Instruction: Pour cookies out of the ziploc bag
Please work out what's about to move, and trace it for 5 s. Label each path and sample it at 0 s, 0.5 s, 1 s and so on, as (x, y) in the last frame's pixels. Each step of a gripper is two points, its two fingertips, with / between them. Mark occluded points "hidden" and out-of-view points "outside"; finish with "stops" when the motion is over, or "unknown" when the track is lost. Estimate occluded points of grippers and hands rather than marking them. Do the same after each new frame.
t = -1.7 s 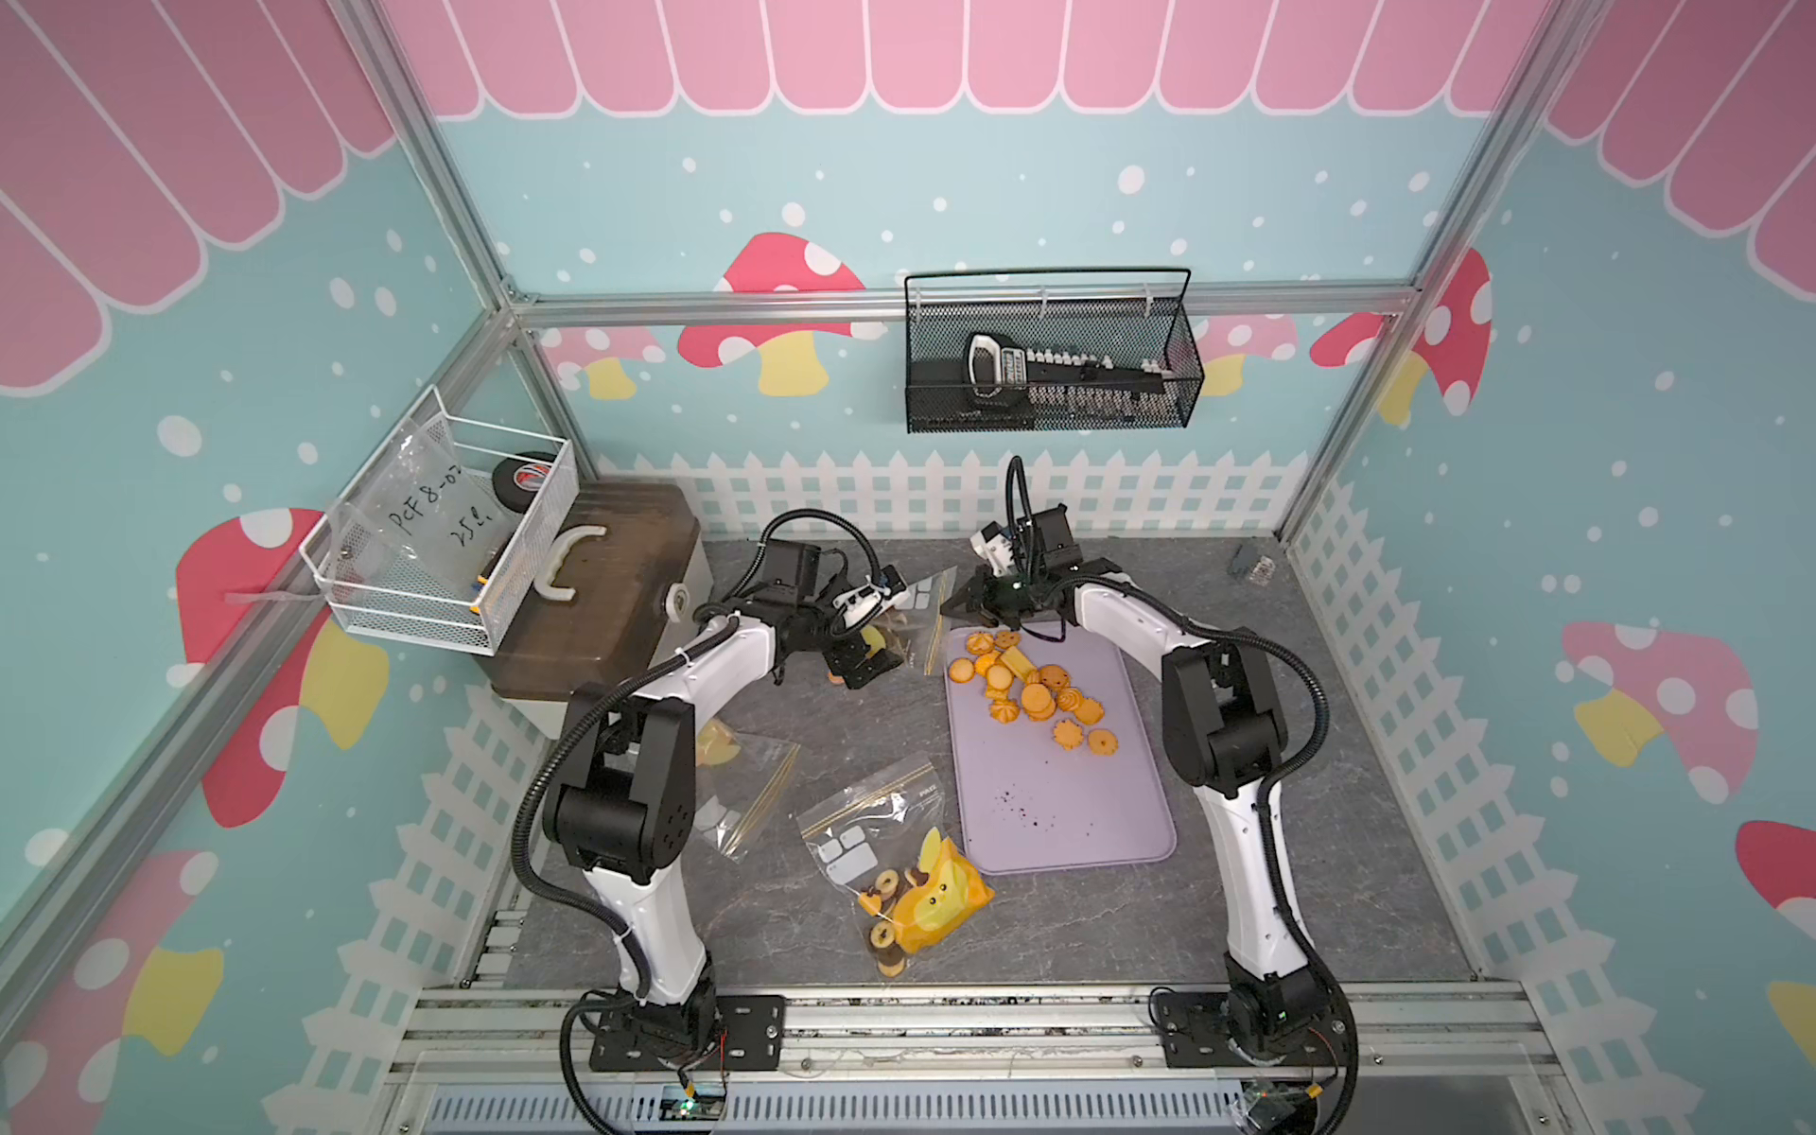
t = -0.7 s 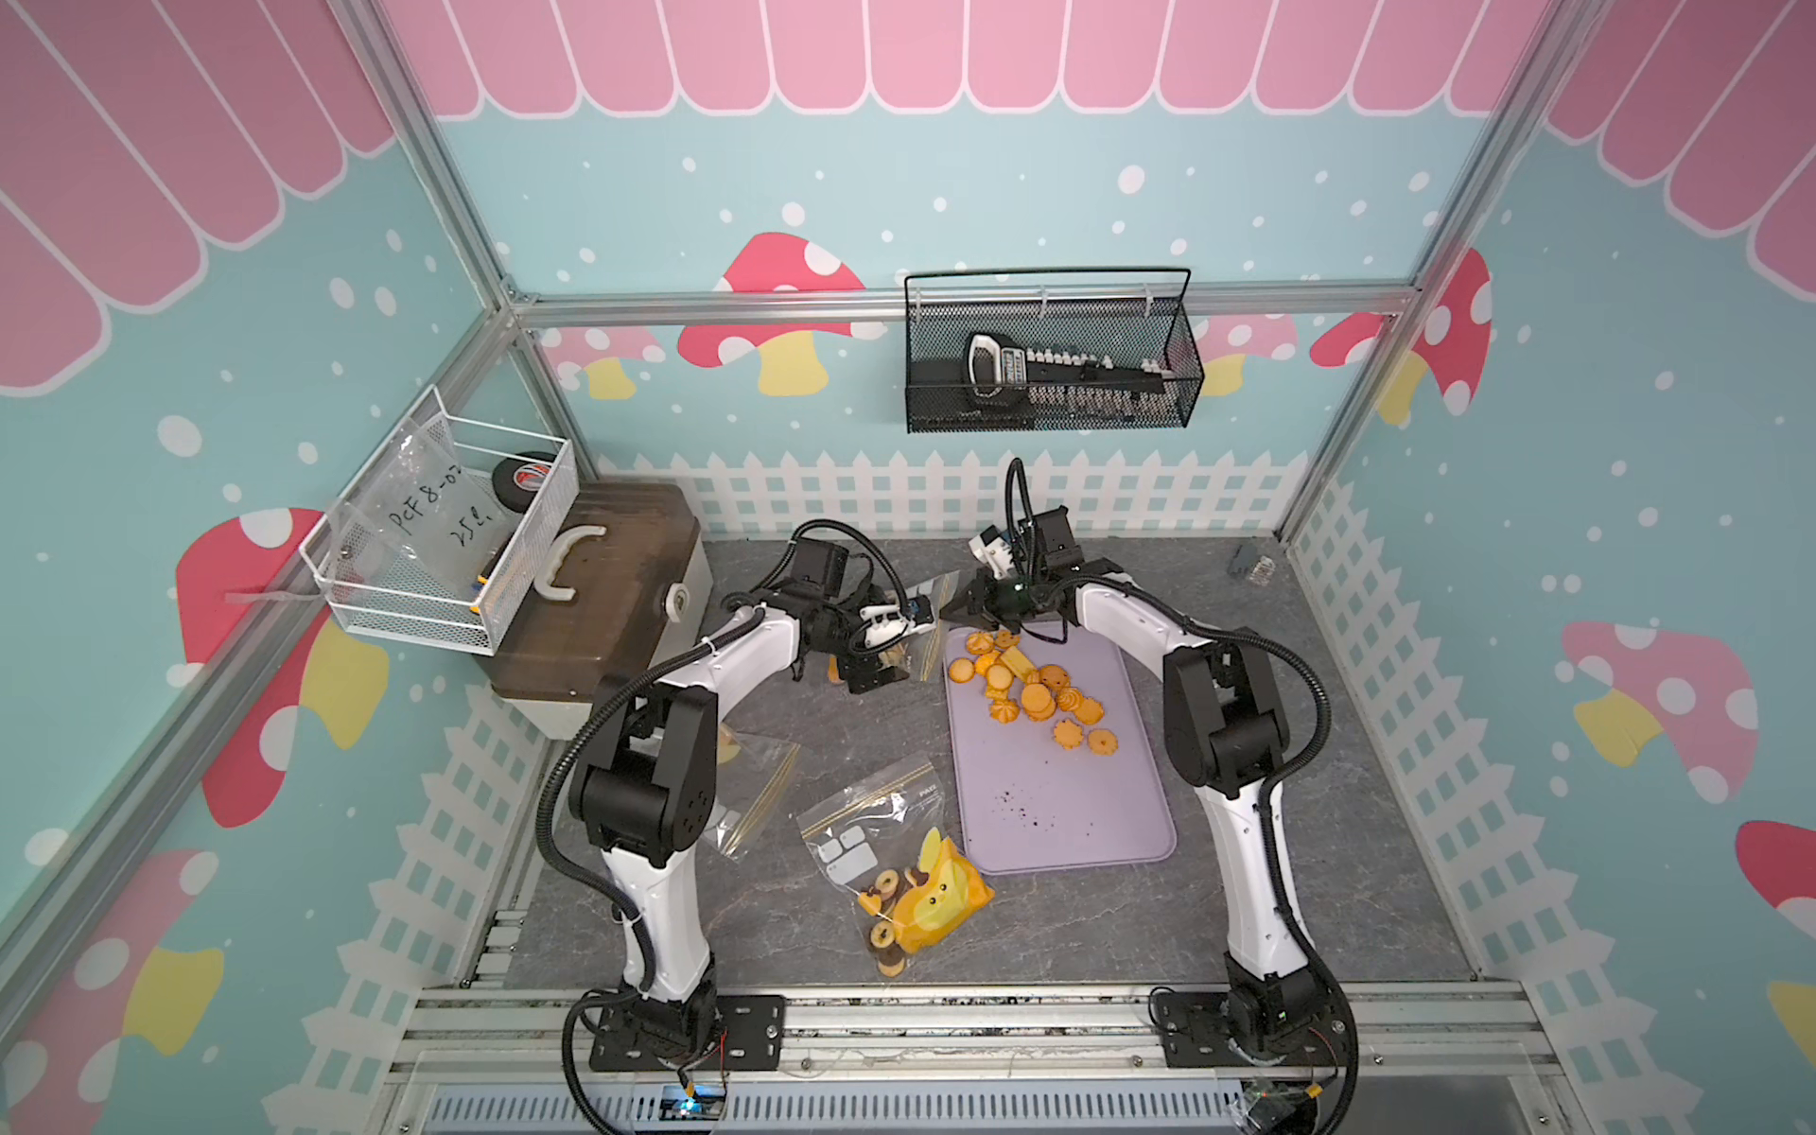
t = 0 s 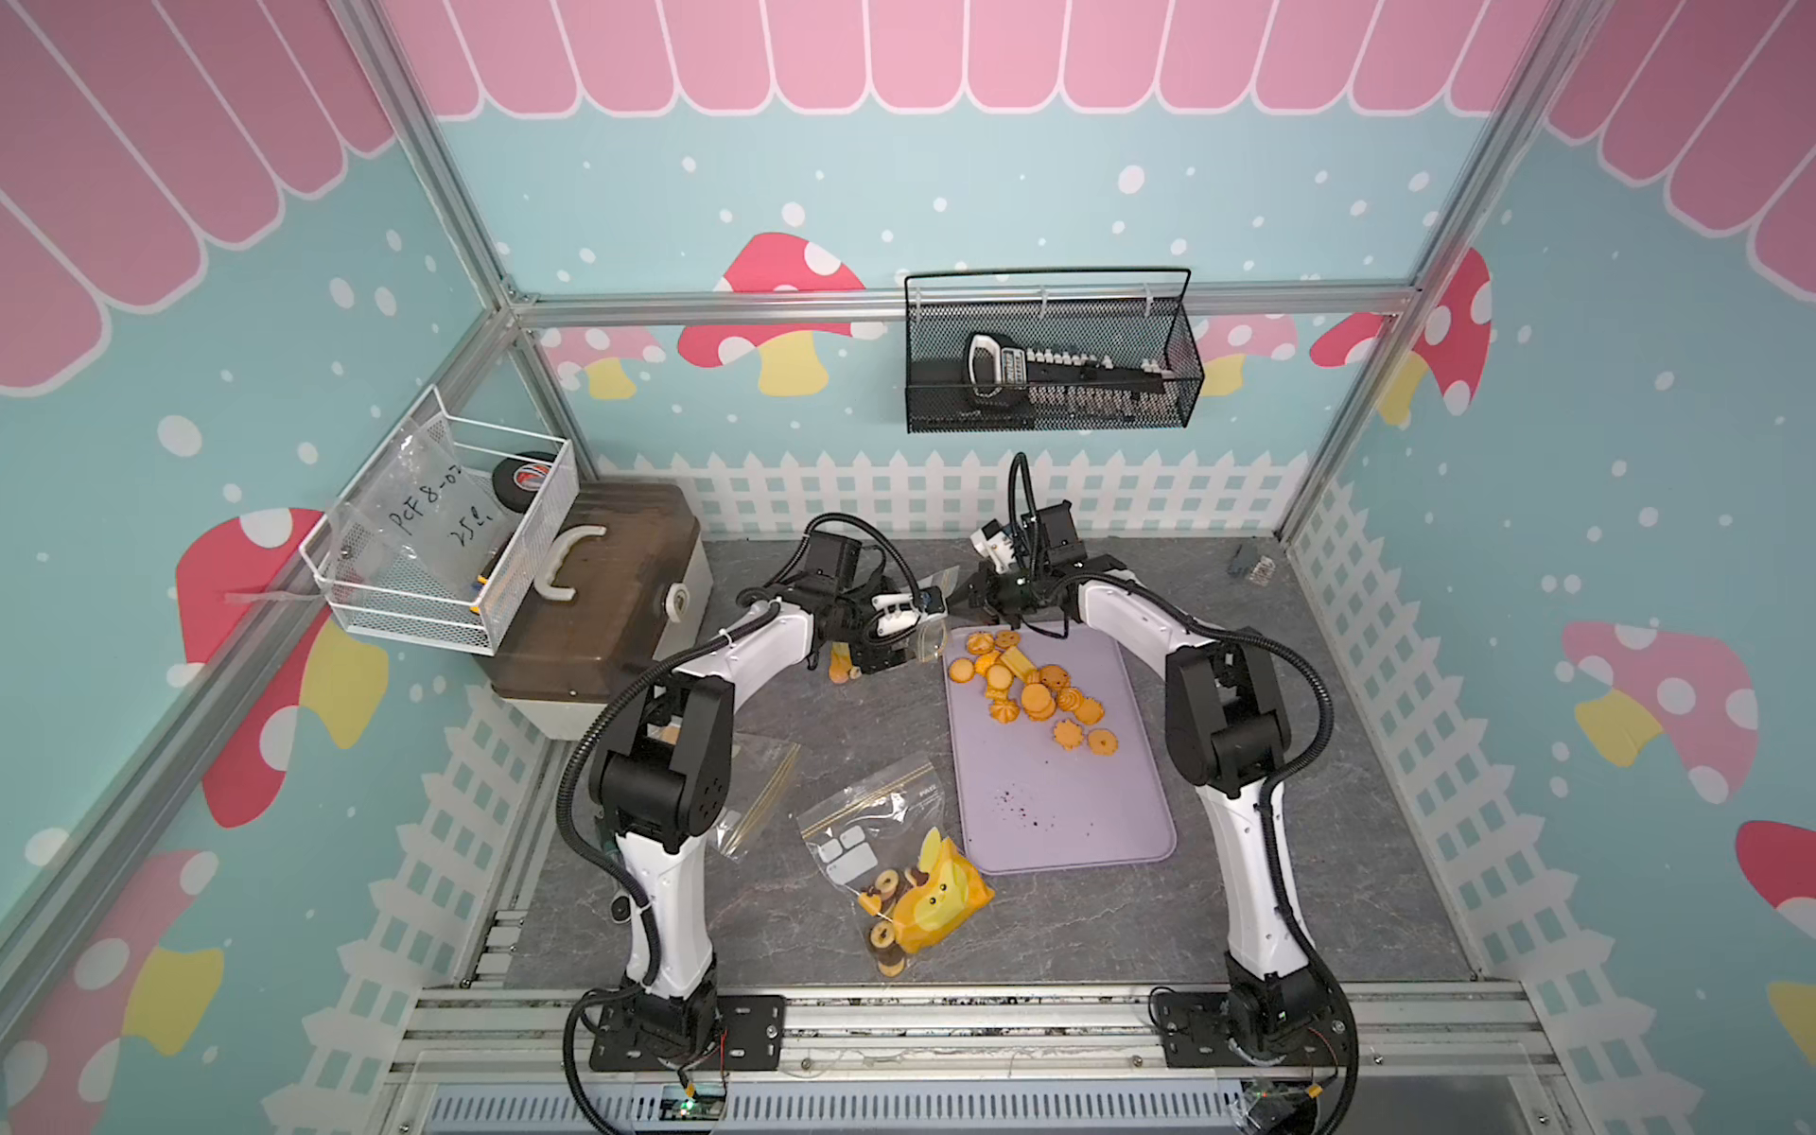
robot's left gripper: (906, 606)/(914, 654) (910, 614)/(914, 638) (912, 618)/(914, 629) (913, 619)/(915, 628) (913, 619)/(915, 627) (914, 621)/(916, 628) (914, 630)/(915, 635) stops
robot's right gripper: (942, 606)/(943, 607) (940, 604)/(945, 608) (949, 606)/(966, 617) (946, 612)/(962, 621) (944, 631)/(970, 642) (946, 629)/(971, 640) (942, 619)/(967, 630) (951, 638)/(988, 648) (945, 613)/(979, 620) (939, 611)/(962, 617) (947, 624)/(948, 624)

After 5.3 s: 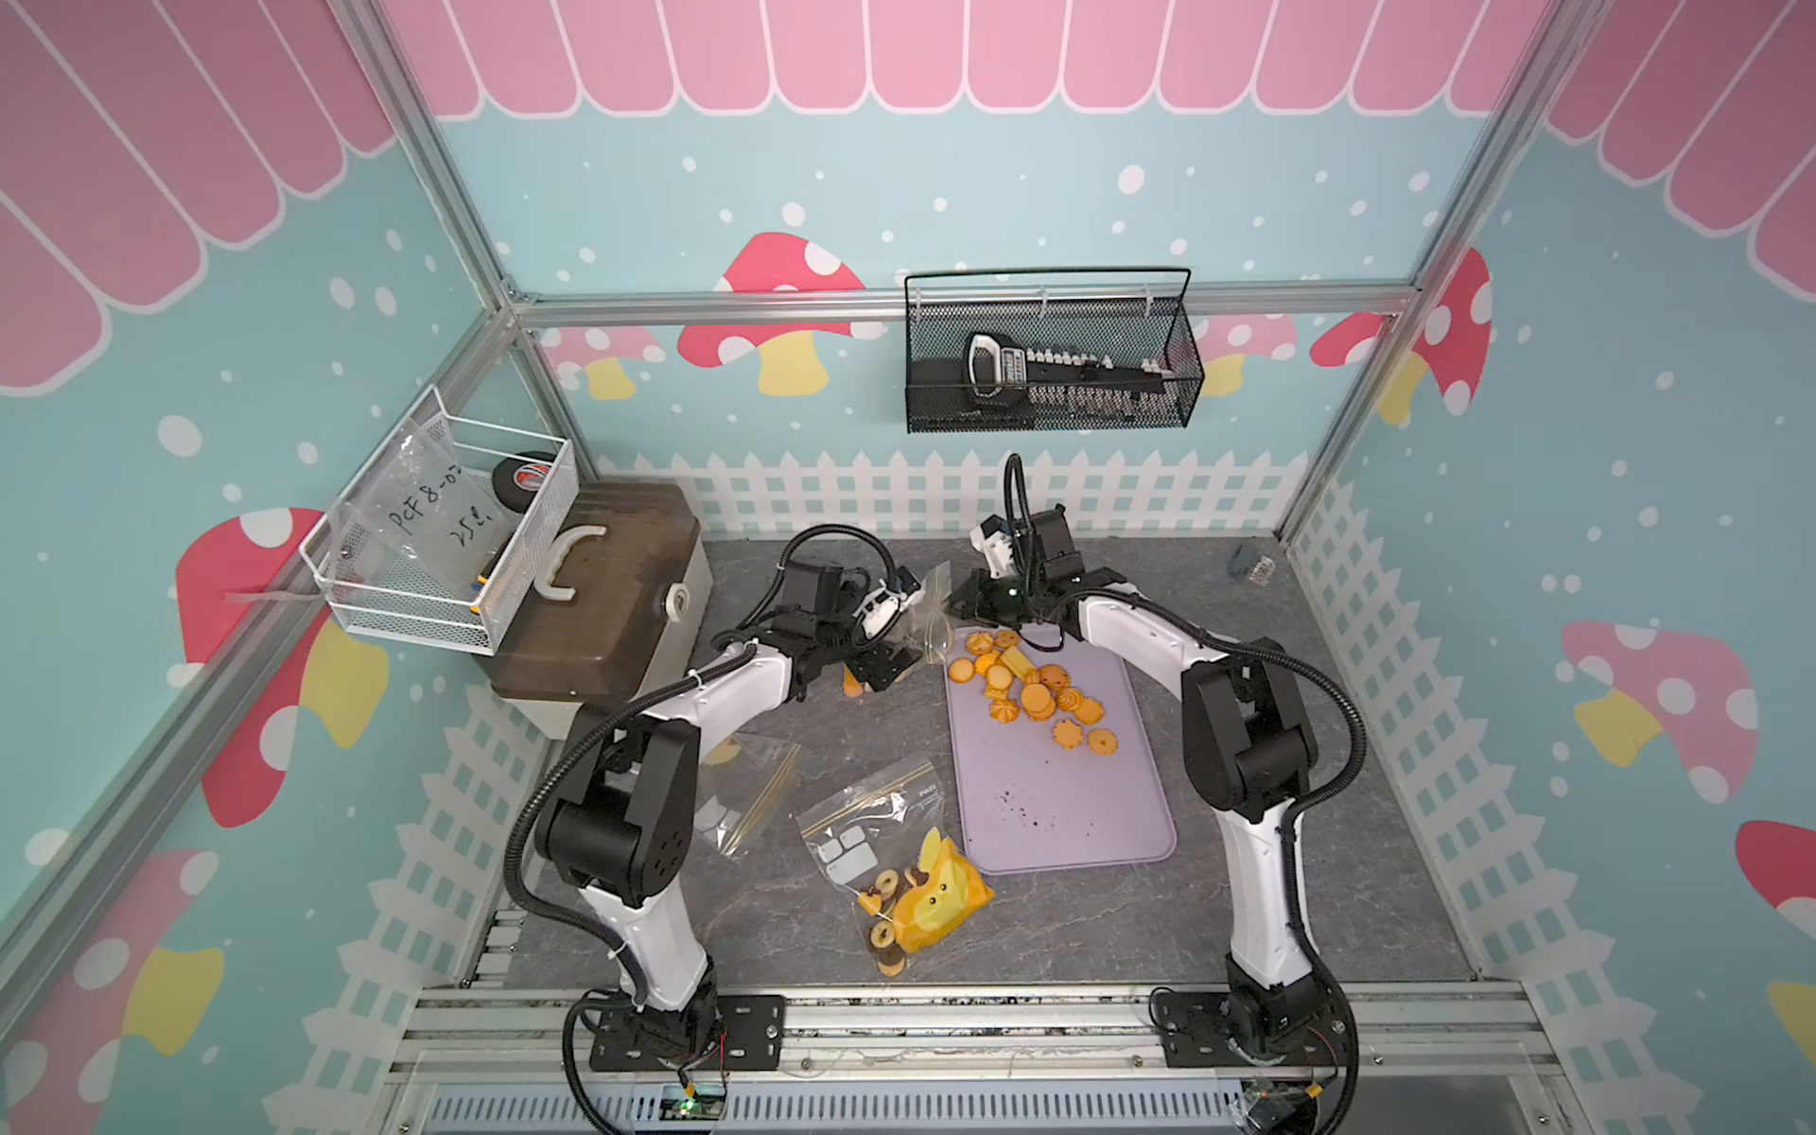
robot's left gripper: (884, 605)/(918, 654) (857, 570)/(910, 582) (902, 620)/(927, 622) (913, 608)/(941, 612) (908, 614)/(937, 619) (908, 618)/(921, 620) (906, 615)/(907, 615) stops
robot's right gripper: (942, 606)/(944, 606) (931, 598)/(932, 599) (928, 588)/(929, 589) (928, 590)/(930, 590) (929, 593)/(930, 594) (930, 600)/(932, 601) (949, 612)/(951, 612) (975, 626)/(977, 626) (957, 619)/(990, 605) (916, 643)/(938, 622) (905, 647)/(925, 629)

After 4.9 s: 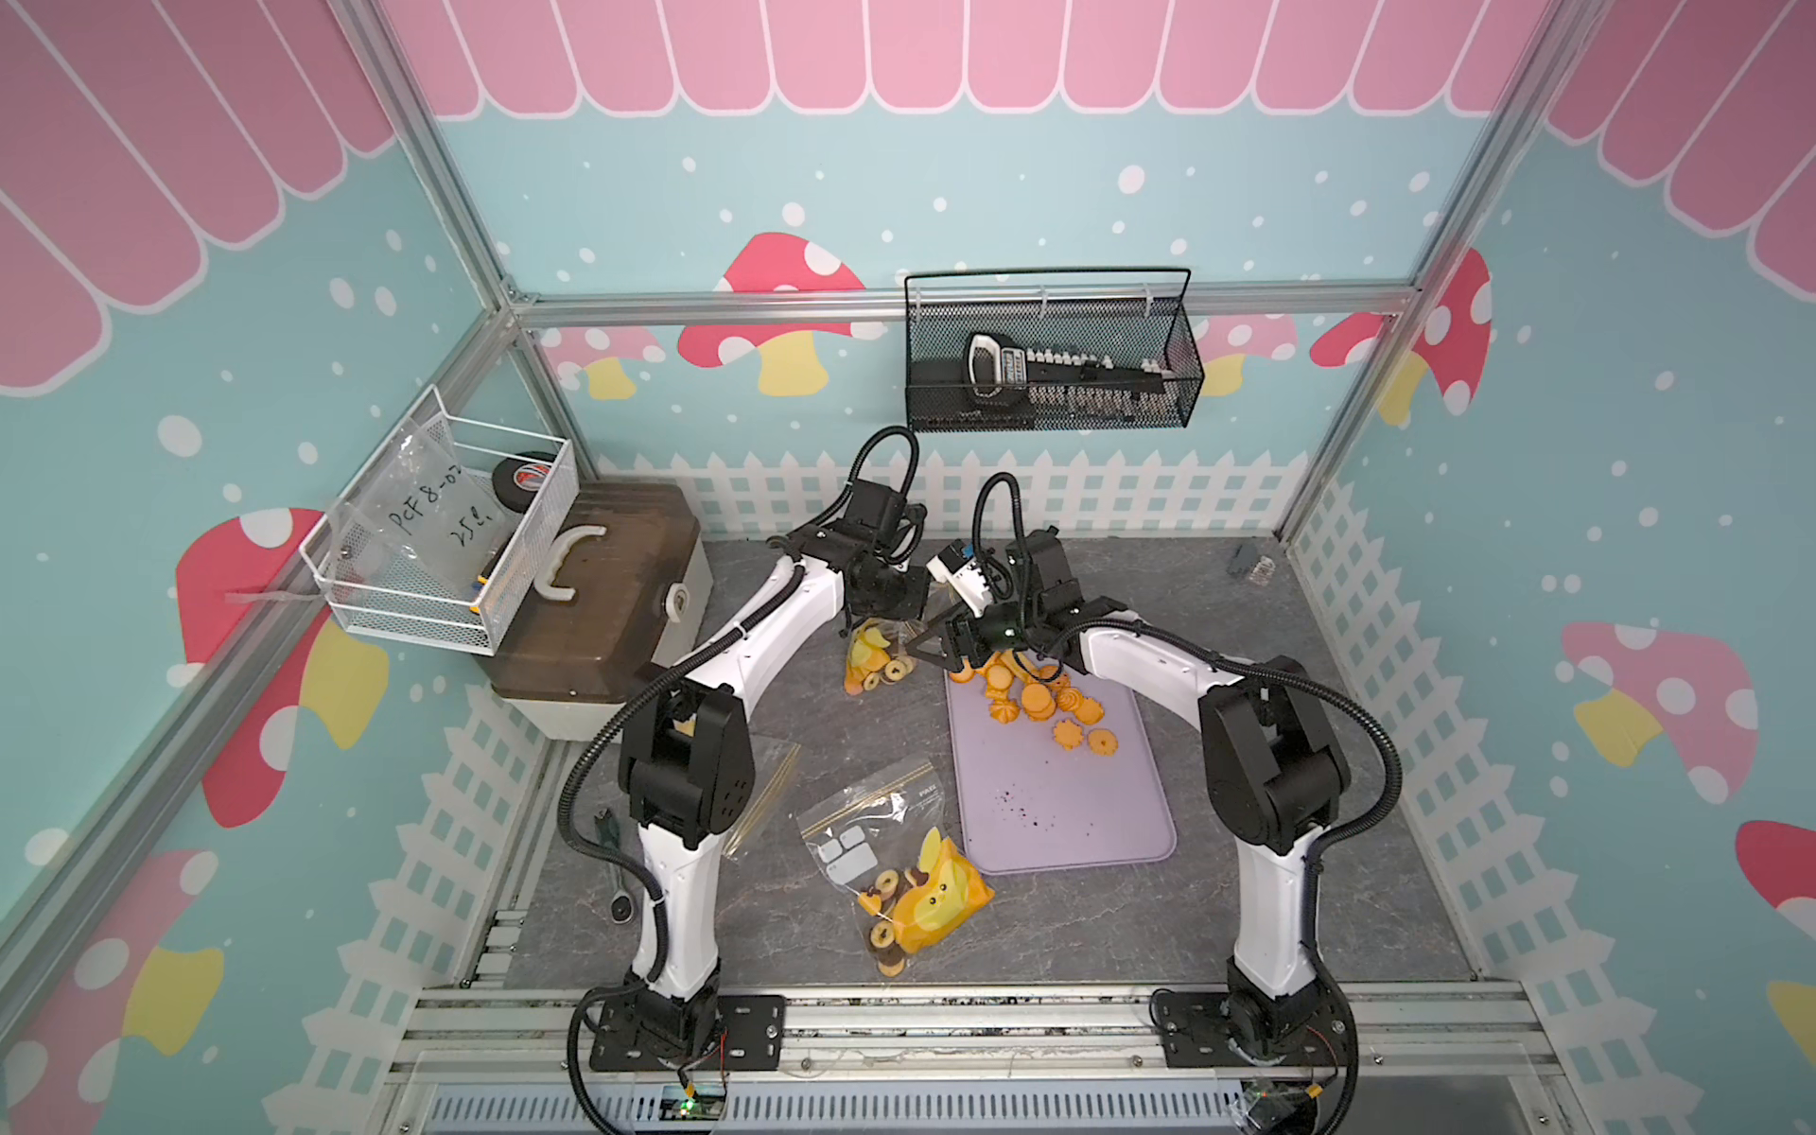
clear ziploc bag of assorted cookies: (894, 641) (891, 641) (891, 641) (898, 615) (896, 637) (892, 670) (905, 709) (941, 752) (951, 737) (919, 650) (911, 653)
pink and brown ring cookies: (877, 664) (877, 664) (877, 664) (884, 633) (883, 654) (881, 687) (886, 723) (913, 767) (930, 768) (920, 667) (897, 676)
robot's left gripper: (914, 604)/(915, 604) (914, 607)/(914, 607) (899, 605)/(933, 608) (798, 633)/(862, 624) (795, 671)/(859, 664) (776, 692)/(842, 682) (770, 705)/(837, 696) (795, 716)/(861, 714) (835, 709)/(902, 727) (831, 705)/(899, 722) (826, 695)/(896, 707)
robot's right gripper: (908, 648)/(928, 629) (910, 637)/(919, 630) (914, 637)/(916, 636) (904, 590)/(905, 590) (899, 569)/(900, 569) (889, 615)/(891, 616) (917, 662)/(919, 663) (1017, 757)/(1019, 758) (1003, 708)/(1005, 709) (914, 600)/(916, 601) (917, 600)/(919, 601)

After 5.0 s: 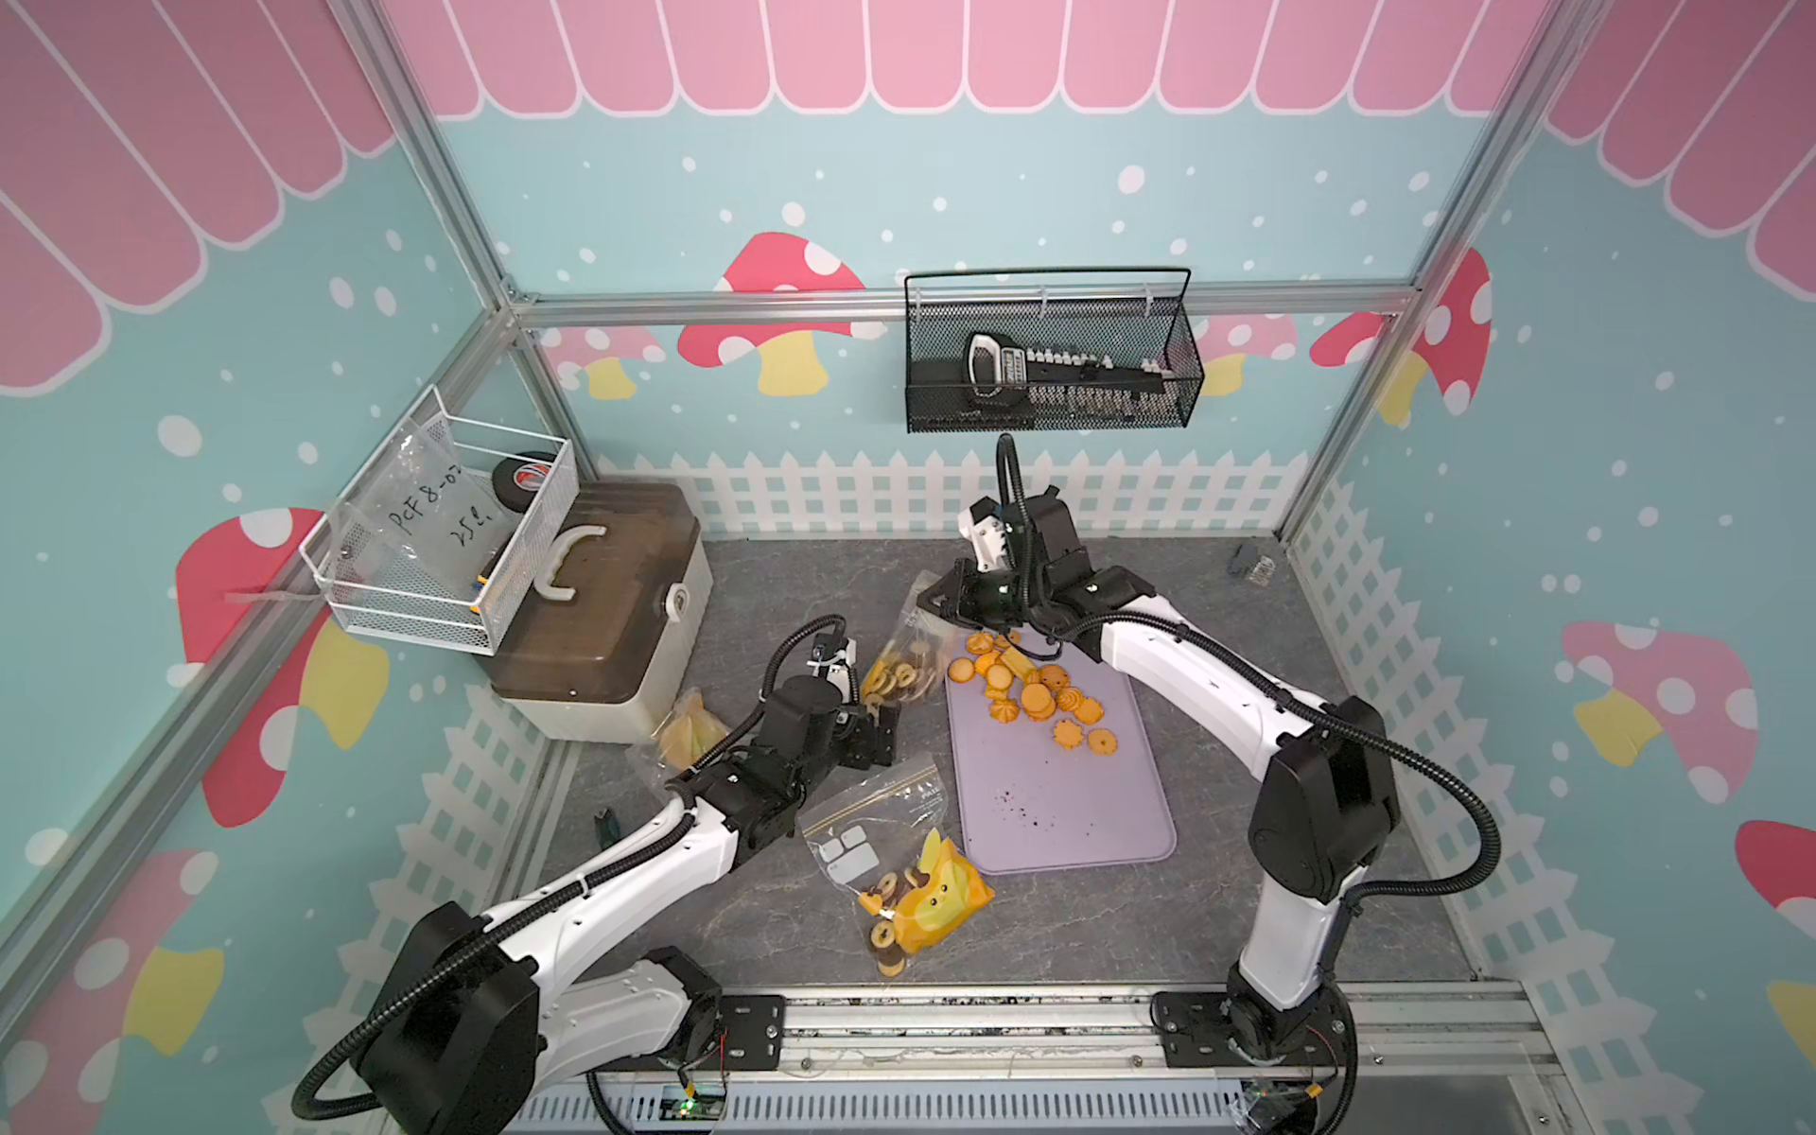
clear ziploc bag of assorted cookies: (911, 653) (919, 666) (925, 667) (925, 672) (928, 672) (928, 672) (928, 672) (928, 672) (931, 675) (944, 681) (950, 710)
pink and brown ring cookies: (897, 675) (905, 683) (911, 686) (911, 684) (913, 684) (914, 684) (914, 684) (914, 684) (916, 686) (924, 692) (933, 714)
robot's left gripper: (828, 694)/(898, 706) (843, 694)/(908, 708) (849, 658)/(906, 680) (875, 652)/(925, 684) (868, 643)/(911, 688) (870, 660)/(901, 700) (882, 667)/(894, 682) (894, 672)/(903, 685) (901, 677)/(902, 677) (902, 671)/(903, 671) (917, 707)/(917, 707)
robot's right gripper: (918, 599)/(920, 600) (910, 648)/(912, 648) (923, 638)/(925, 639) (920, 631)/(922, 632) (931, 621)/(933, 622) (931, 621)/(932, 622) (933, 619)/(935, 620) (937, 621)/(938, 622) (938, 621)/(939, 623) (959, 645)/(961, 646) (971, 708)/(973, 709)

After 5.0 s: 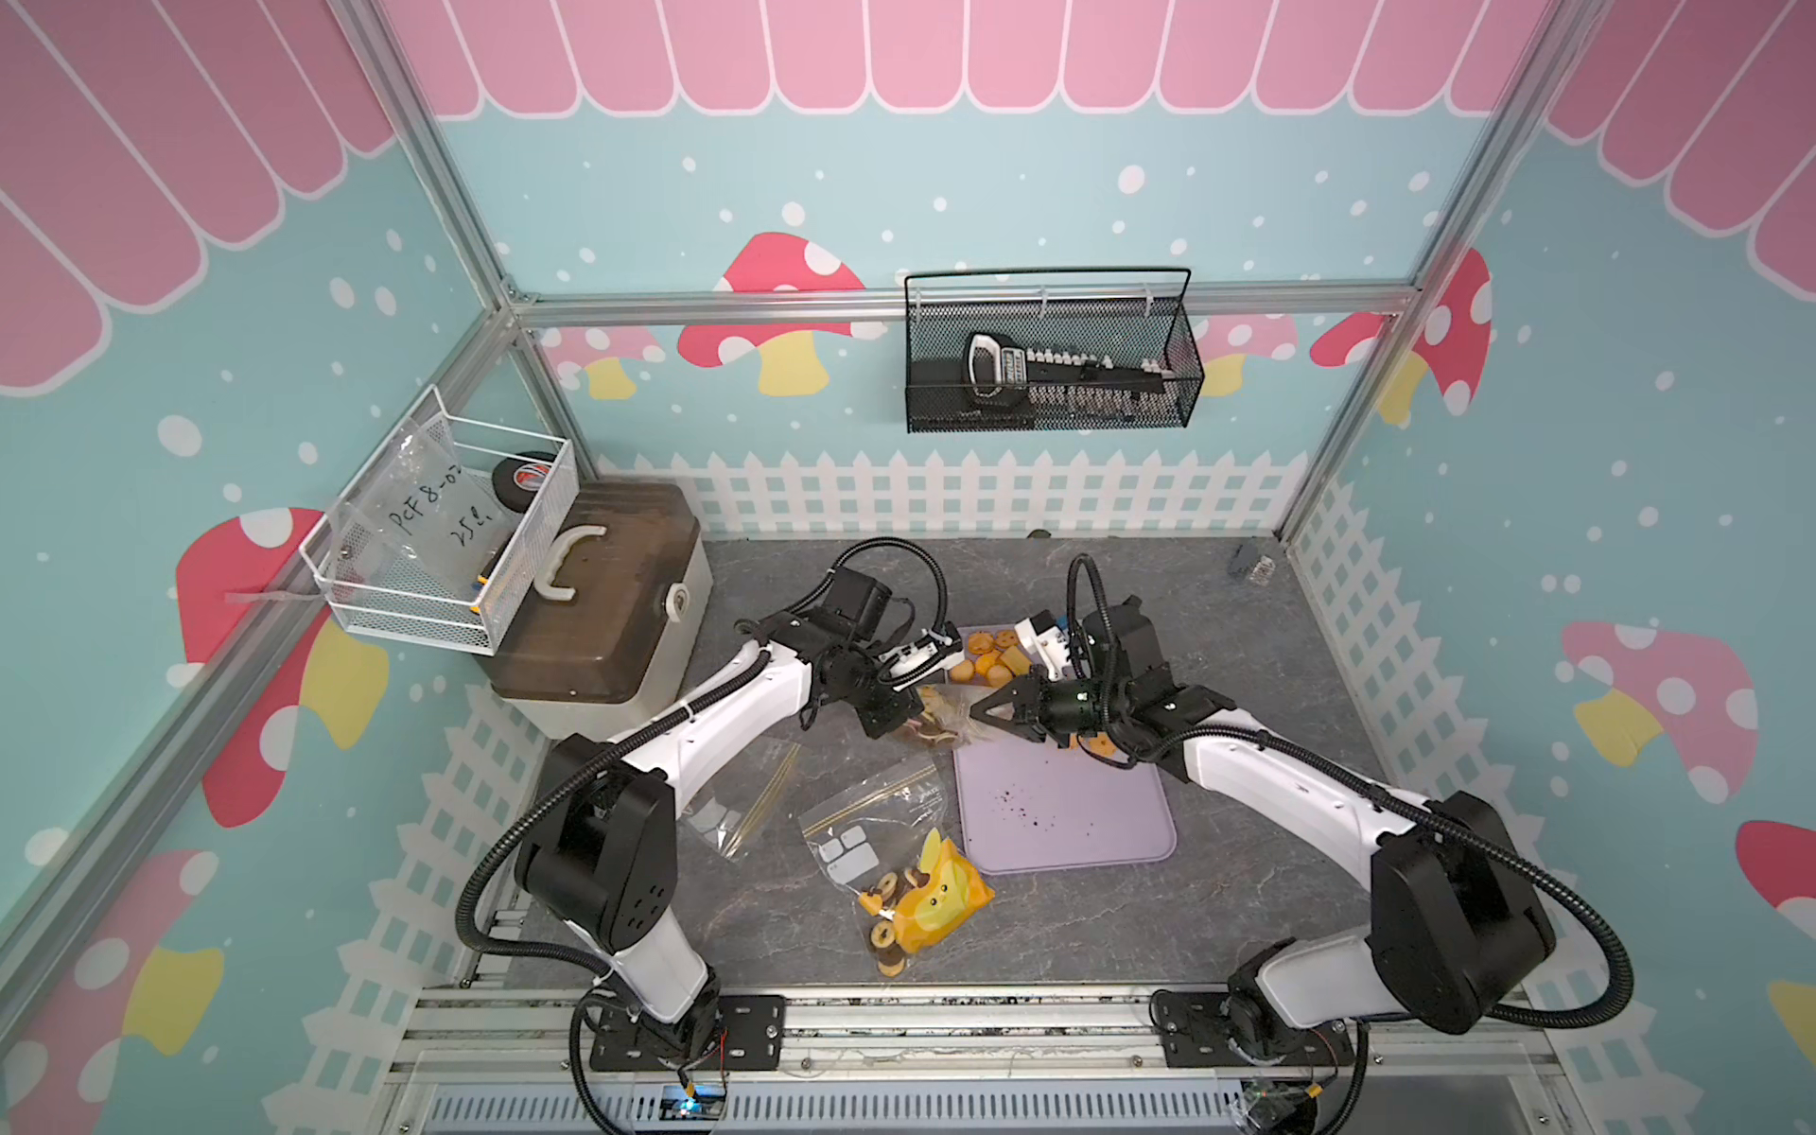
clear ziploc bag of assorted cookies: (950, 712) (969, 742) (1005, 765) (1015, 763) (1020, 773) (1013, 786) stops
pink and brown ring cookies: (934, 715) (949, 743) (972, 770) (980, 774) stops
robot's left gripper: (920, 709)/(920, 709) (931, 726)/(931, 727) (971, 742)/(971, 743) (980, 750)/(980, 750) (991, 767)/(991, 768) (1006, 779)/(1006, 780) (995, 770)/(995, 771) (1001, 760)/(1000, 772) (989, 699)/(998, 769) (857, 653)/(917, 693) (790, 695)/(860, 692)
robot's right gripper: (972, 711)/(973, 712) (996, 730)/(997, 731) (1040, 770)/(1042, 771) (1076, 729)/(1102, 746) (1064, 717)/(1083, 727) (1028, 746)/(1043, 752) (1031, 790)/(1044, 795) (1068, 747)/(1098, 764) (1077, 738)/(1118, 752) (991, 769)/(1043, 742) (935, 790)/(973, 751)

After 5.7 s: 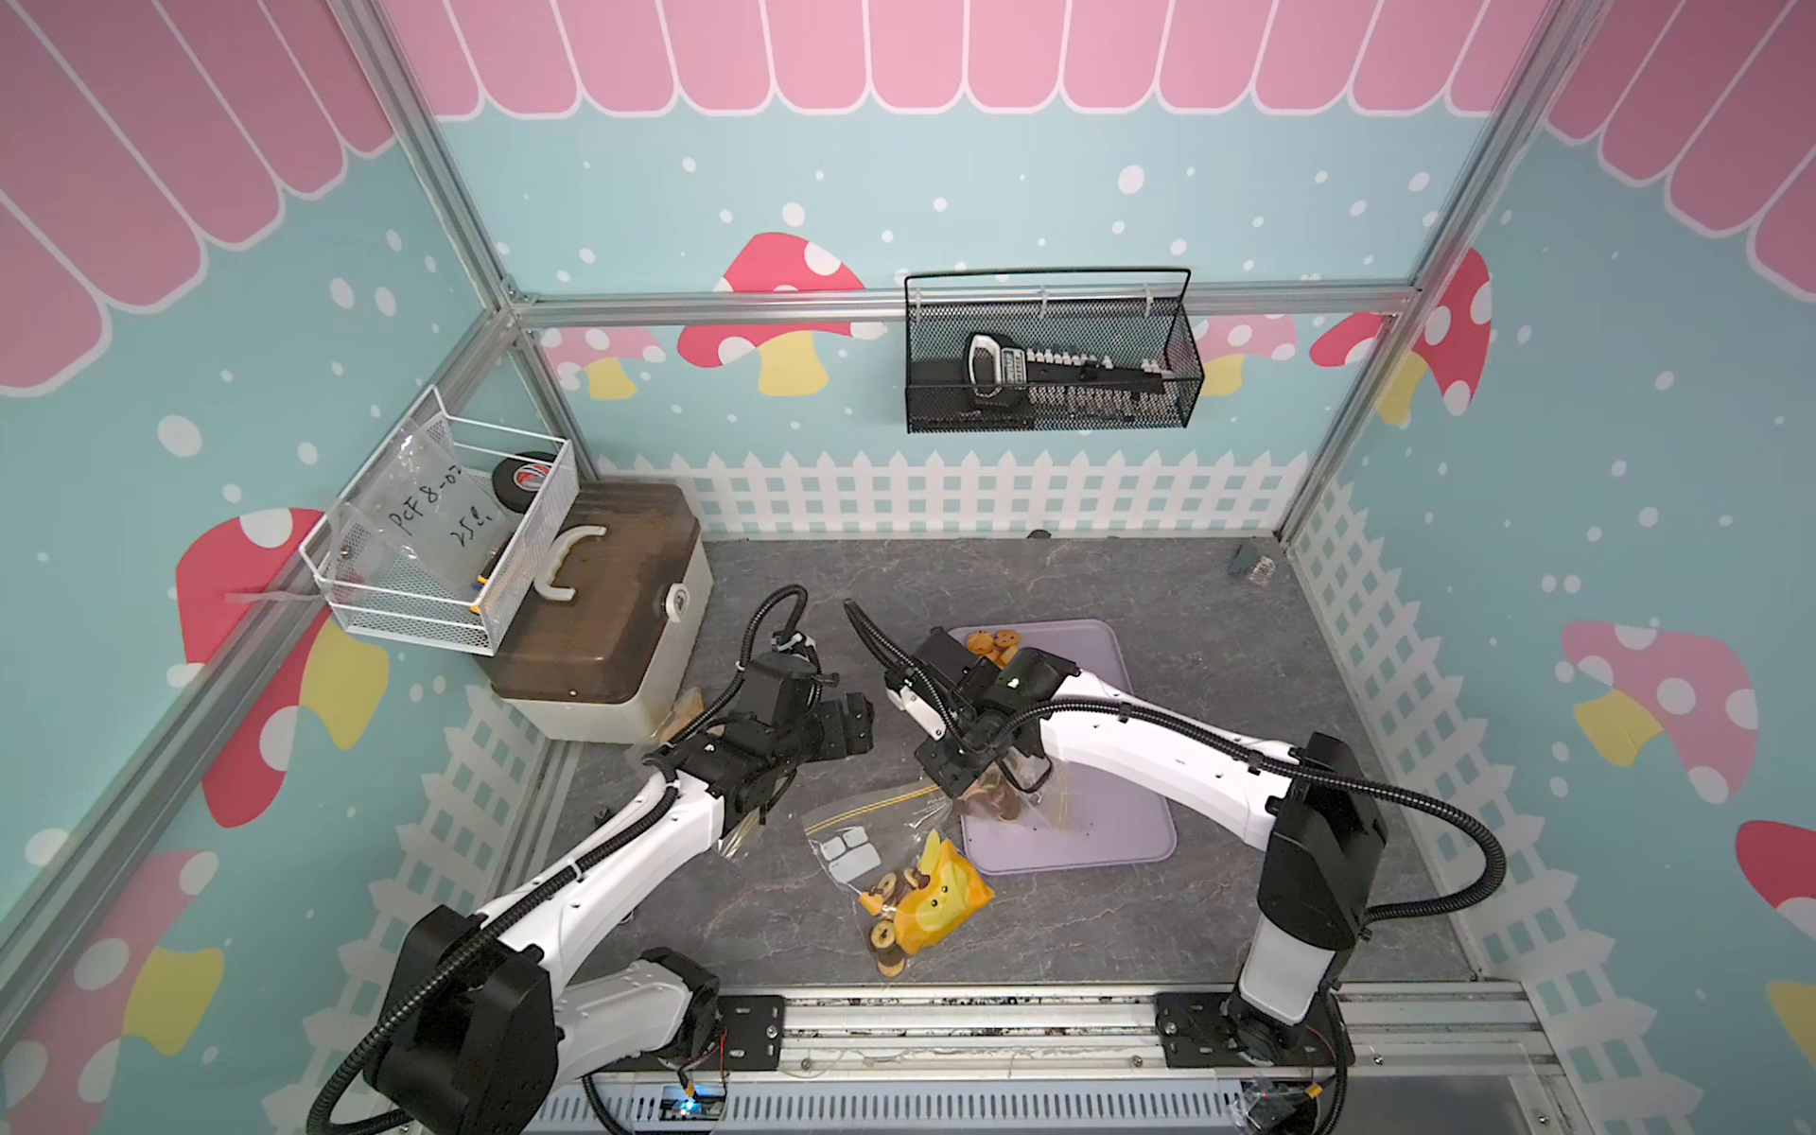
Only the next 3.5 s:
clear ziploc bag of assorted cookies: (1007, 786) (1011, 777) (1016, 770) (1020, 765) stops
pink and brown ring cookies: (985, 789) (993, 778) (1014, 781) (1033, 787) (1045, 794) stops
robot's left gripper: (804, 718)/(870, 710) (811, 719)/(876, 710) (822, 732)/(886, 724) (857, 724)/(916, 725) (905, 710)/(961, 716) (950, 720)/(988, 715) (972, 719)/(986, 716) (988, 714)/(988, 714)
robot's right gripper: (944, 761)/(947, 759) (953, 720)/(956, 719) (984, 715)/(987, 714) (1032, 716)/(1035, 715) (1054, 728)/(1056, 728) stops

